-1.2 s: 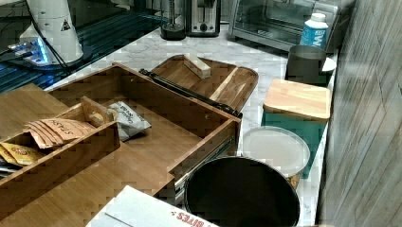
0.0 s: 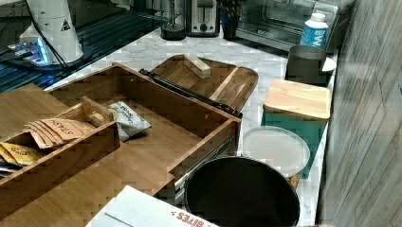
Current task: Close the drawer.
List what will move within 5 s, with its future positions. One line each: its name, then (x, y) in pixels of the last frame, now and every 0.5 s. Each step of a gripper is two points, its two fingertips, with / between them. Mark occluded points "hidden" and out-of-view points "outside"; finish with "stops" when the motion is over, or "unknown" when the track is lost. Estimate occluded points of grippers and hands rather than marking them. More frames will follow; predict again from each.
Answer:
wooden drawer with black handle: (148, 123) (148, 123) (145, 125) (143, 126) (127, 139) (108, 153) (88, 168) (80, 174) stops
black robot gripper: (227, 39)/(232, 40) (218, 80)/(223, 81) (208, 90)/(213, 91) (197, 100)/(202, 101) (178, 113)/(184, 115) (158, 127)/(163, 129) (138, 141)/(143, 142) (129, 146)/(135, 148) stops

